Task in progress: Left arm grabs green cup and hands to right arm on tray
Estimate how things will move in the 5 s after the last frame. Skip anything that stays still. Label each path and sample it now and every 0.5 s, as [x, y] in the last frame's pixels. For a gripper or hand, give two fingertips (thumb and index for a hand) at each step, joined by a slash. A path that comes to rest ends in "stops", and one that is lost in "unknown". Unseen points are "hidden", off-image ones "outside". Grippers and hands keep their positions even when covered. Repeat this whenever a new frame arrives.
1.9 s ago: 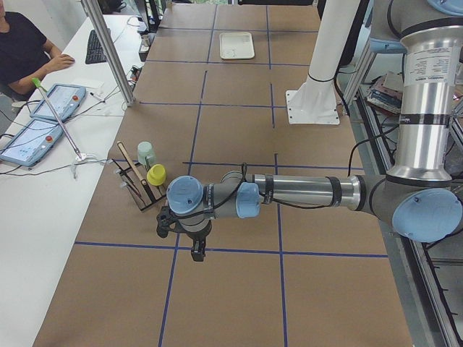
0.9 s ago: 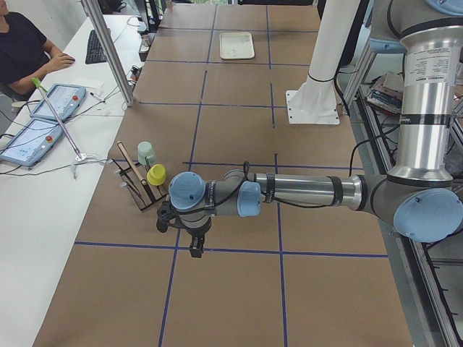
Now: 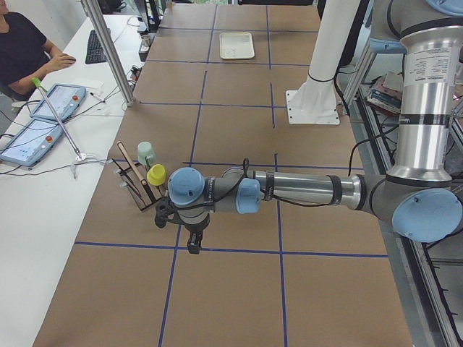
person's hand: [67, 56]/[76, 59] [67, 57]/[74, 60] [53, 62]/[58, 64] [46, 68]/[50, 70] [43, 73]/[48, 77] stops
robot's left gripper: [198, 247]/[203, 221] [195, 239]/[202, 213] [196, 239]/[203, 214] [197, 231]/[203, 206] [191, 185]/[194, 164] [167, 154]/[168, 136] [146, 148]/[146, 132] [143, 150]/[143, 135] [146, 153]/[147, 139] stops
robot's right gripper: [241, 6]/[241, 1] [241, 9]/[240, 4] [242, 10]/[241, 4] [241, 10]/[240, 5] [241, 12]/[239, 8] [242, 16]/[239, 12] [243, 19]/[240, 14] stops

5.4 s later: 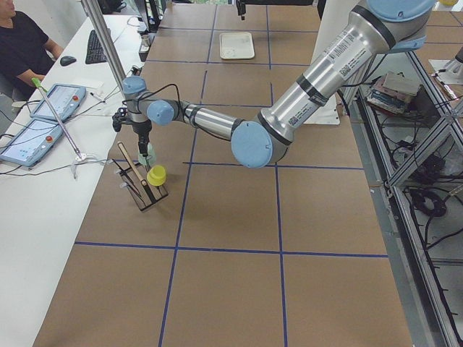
pale green cup: [146, 153] [145, 150] [164, 131] [187, 107] [210, 84] [228, 63] [245, 42] [249, 38] [252, 34] [254, 33] [255, 31]
robot's left gripper: [146, 156]/[148, 143] [145, 153]/[147, 143] [156, 137]/[157, 127] [177, 111]/[175, 100] [215, 87]/[211, 76] [239, 68]/[234, 55] [245, 53]/[240, 40] [248, 49]/[242, 37] [257, 46]/[252, 34] [258, 45]/[252, 34] [260, 43]/[254, 32]
robot's right gripper: [244, 21]/[241, 16] [244, 21]/[241, 17] [242, 22]/[239, 17] [229, 36]/[227, 31] [229, 48]/[229, 47] [237, 30]/[239, 40] [245, 17]/[247, 32] [248, 13]/[249, 29] [249, 11]/[249, 28] [252, 13]/[252, 30] [254, 16]/[254, 31]

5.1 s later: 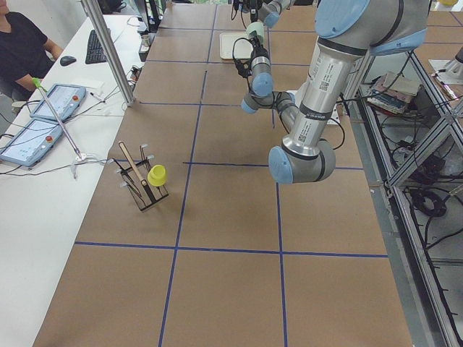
pale green cup: [255, 31] [254, 31] [253, 31] [247, 31] [228, 33] [222, 32] [228, 29] [233, 27] [234, 32] [235, 36] [236, 39]
robot's left gripper: [260, 43]/[254, 32] [260, 43]/[254, 32] [259, 46]/[251, 30] [255, 51]/[247, 36] [243, 61]/[234, 45] [230, 81]/[223, 64] [225, 92]/[219, 75] [223, 98]/[216, 81] stops
robot's right gripper: [254, 17]/[254, 31] [255, 25]/[255, 28] [255, 27]/[255, 27] [247, 26]/[247, 26] [225, 28]/[225, 29] [215, 31]/[216, 31] [226, 26]/[226, 26] [234, 30]/[234, 29] [236, 38]/[236, 37] stops

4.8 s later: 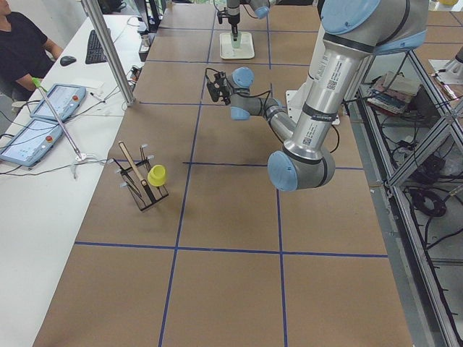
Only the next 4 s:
robot's left gripper: [222, 99]/[216, 83] [217, 98]/[211, 81] [216, 111]/[215, 94] [220, 142]/[224, 127] [213, 188]/[223, 171] [213, 231]/[225, 209] [223, 242]/[230, 217] [226, 249]/[232, 223] [218, 250]/[224, 225]
robot's right gripper: [236, 41]/[235, 40] [234, 34]/[233, 27] [232, 18]/[232, 11] [234, 16]/[233, 9] [234, 14]/[233, 7] [237, 11]/[236, 5] [242, 13]/[241, 8] stops

